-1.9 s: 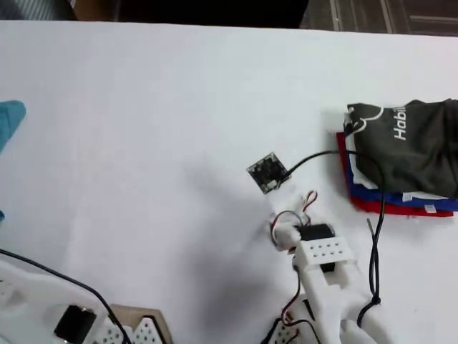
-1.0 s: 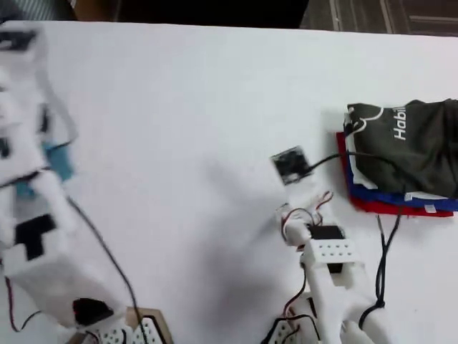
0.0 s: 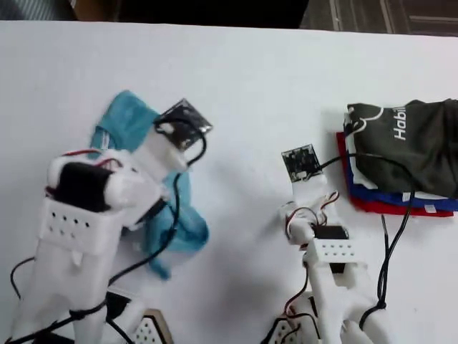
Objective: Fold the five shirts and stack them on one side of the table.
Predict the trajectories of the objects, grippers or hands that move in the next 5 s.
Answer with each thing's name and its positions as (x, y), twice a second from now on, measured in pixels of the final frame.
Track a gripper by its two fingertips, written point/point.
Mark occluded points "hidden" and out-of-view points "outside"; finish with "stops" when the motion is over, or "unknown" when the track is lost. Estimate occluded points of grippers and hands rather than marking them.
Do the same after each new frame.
teal printed shirt: (134, 199) (134, 199) (134, 199) (134, 199) (134, 199) (140, 198) (170, 193) (194, 190) (194, 189) (186, 188) (164, 189)
left gripper: (157, 211)/(132, 193) (100, 199)/(77, 185) (63, 204)/(47, 190) (24, 224)/(10, 211) (31, 239)/(17, 229) (41, 236)/(26, 225) (104, 228)/(85, 212) (165, 227)/(143, 206) (172, 243)/(159, 229) (135, 239)/(131, 235) (83, 219)/(79, 214)
right gripper: (288, 221)/(295, 219) (288, 221)/(295, 219) (276, 189)/(296, 179) (220, 167)/(242, 151) (167, 163)/(183, 149) (172, 170)/(177, 166) (224, 149)/(229, 145) (269, 134)/(274, 132) (276, 134)/(299, 124) (248, 124)/(274, 109) (236, 127)/(251, 119)

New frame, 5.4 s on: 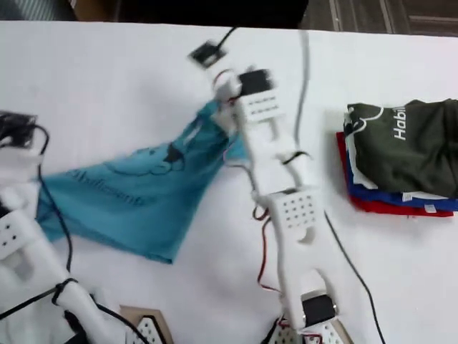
teal printed shirt: (145, 189) (169, 176) (188, 166) stops
left gripper: (41, 202)/(37, 198) (72, 155)/(67, 151) (103, 125)/(97, 121) (136, 169)/(124, 157) (169, 212)/(150, 194) (188, 239)/(172, 218) (192, 242)/(179, 221) (198, 234)/(182, 217) (201, 231)/(187, 216) (200, 225)/(195, 219) (193, 203)/(188, 198)
right gripper: (227, 130)/(232, 126) (264, 149)/(270, 146) (295, 165)/(300, 162) (296, 168)/(302, 166) (298, 172)/(304, 169) stops

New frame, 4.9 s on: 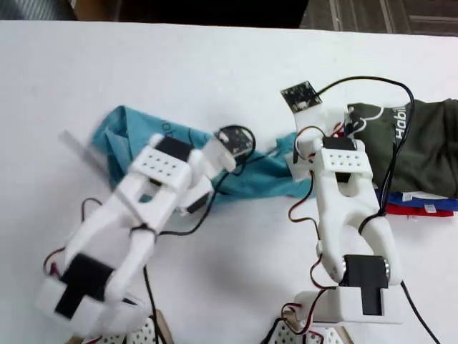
teal printed shirt: (187, 163) (187, 167) (188, 171) (188, 174) (188, 174) (184, 172) (182, 169) stops
left gripper: (200, 205)/(195, 200) (167, 197)/(162, 192) (134, 189)/(129, 184) (108, 182)/(103, 178) (108, 182)/(103, 178) (108, 182)/(103, 178) (110, 183)/(105, 178) stops
right gripper: (298, 172)/(304, 169) (290, 183)/(311, 165) (282, 194)/(317, 161) (276, 205)/(321, 160) (279, 224)/(300, 202) (278, 202)/(285, 198) (279, 172)/(285, 168) (281, 163)/(291, 157) (272, 182)/(295, 164) (265, 186)/(282, 174) (270, 178)/(276, 174)

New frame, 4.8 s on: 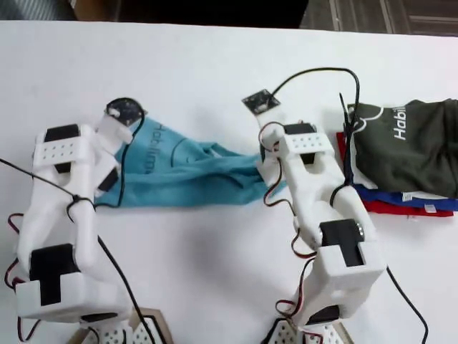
teal printed shirt: (182, 168) (181, 168) (190, 180) (189, 177) (187, 173) stops
left gripper: (112, 183)/(107, 179) (112, 186)/(107, 182) (118, 214)/(113, 209) stops
right gripper: (268, 178)/(273, 175) (274, 177)/(280, 173) (281, 239)/(287, 236) (279, 211)/(284, 208) (276, 183)/(282, 180) (273, 156)/(279, 152) (277, 173)/(290, 167) (281, 190)/(301, 181) (284, 208)/(302, 197) (286, 200)/(302, 192) (286, 204)/(291, 201)

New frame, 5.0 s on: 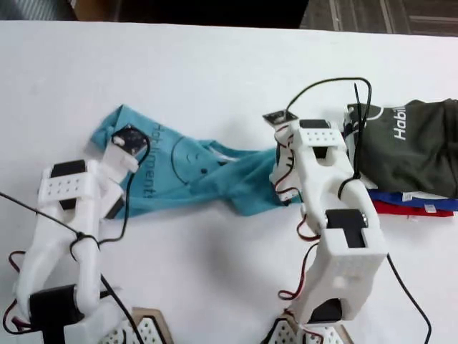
teal printed shirt: (186, 170) (190, 163) (195, 157) (211, 152) (246, 150) (254, 166) (255, 185) (252, 211) (244, 203) (238, 156) (231, 160)
left gripper: (119, 211)/(114, 207) (109, 186)/(104, 181) (100, 160)/(95, 155) (97, 141)/(91, 136) (102, 131)/(97, 127) (66, 148)/(59, 140) (61, 158)/(54, 148) (52, 174)/(44, 162) (63, 152)/(56, 140) (98, 95)/(92, 87) (120, 100)/(114, 94)
right gripper: (286, 204)/(291, 201) (298, 173)/(304, 170) (311, 142)/(317, 138) (348, 109)/(358, 106) (422, 72)/(441, 73) (452, 89)/(455, 89) (457, 101)/(457, 104) (457, 149)/(457, 155) (447, 123)/(449, 124) (390, 48)/(402, 42) (355, 77)/(364, 73)

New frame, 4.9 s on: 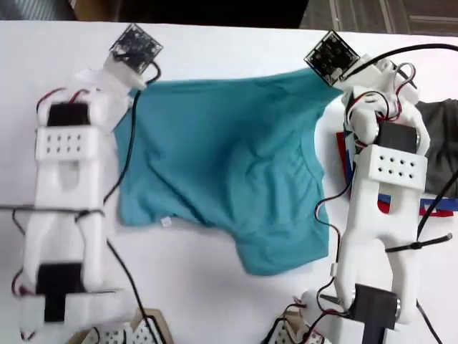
teal printed shirt: (230, 162) (232, 152) (233, 159) (232, 169) (228, 172) (219, 158) (220, 153) (222, 173) (224, 186) (224, 191) (223, 192)
left gripper: (125, 100)/(119, 95) (100, 97)/(94, 90) (52, 125)/(44, 114) (38, 144)/(28, 133) (40, 151)/(31, 140) (100, 97)/(94, 91) (118, 90)/(112, 85) (124, 138)/(118, 133) (128, 182)/(122, 177) (125, 199)/(119, 194) (128, 212)/(123, 207)
right gripper: (343, 82)/(351, 77) (402, 57)/(416, 54) (443, 68)/(451, 67) (450, 91)/(457, 89) (438, 108)/(447, 106) (383, 70)/(393, 63) (339, 80)/(346, 76) (333, 130)/(340, 127) (326, 182)/(332, 179) (320, 219)/(326, 216) (311, 239)/(318, 236)

